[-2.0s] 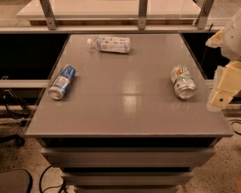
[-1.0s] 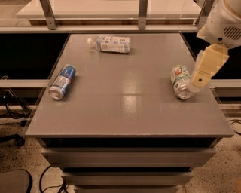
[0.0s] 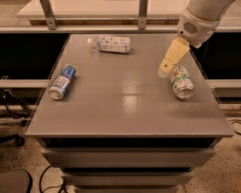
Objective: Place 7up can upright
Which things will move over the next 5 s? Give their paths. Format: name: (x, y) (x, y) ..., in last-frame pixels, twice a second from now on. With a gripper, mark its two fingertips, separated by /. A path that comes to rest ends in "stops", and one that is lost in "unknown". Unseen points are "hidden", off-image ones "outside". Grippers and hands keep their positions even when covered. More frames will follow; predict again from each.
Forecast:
white and green 7up can: (183, 82) (183, 82) (183, 82) (183, 82) (183, 82) (182, 82) (180, 83) (180, 84) (175, 83) (173, 76) (169, 70)
robot gripper with yellow fingers: (162, 75)/(197, 46) (159, 72)/(199, 47) (157, 71)/(200, 48) (152, 70)/(200, 57) (146, 72)/(198, 67) (146, 75)/(194, 73) (149, 79)/(191, 79) (158, 81)/(188, 78) (157, 79)/(181, 75) (154, 72)/(174, 67) (148, 64)/(166, 60)

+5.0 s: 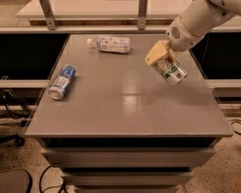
white and green 7up can: (169, 70) (168, 70) (163, 70) (157, 69) (152, 66) (147, 65) (142, 64) (139, 63) (137, 63) (135, 64) (133, 66)
robot gripper with yellow fingers: (148, 64)/(166, 60) (146, 65)/(163, 60) (143, 64)/(159, 59) (139, 62)/(152, 56) (137, 59)/(147, 52) (134, 57)/(142, 50) (131, 57)/(137, 49) (129, 56)/(135, 48) (127, 57)/(133, 49) (124, 58)/(130, 50) (122, 60)/(128, 52)

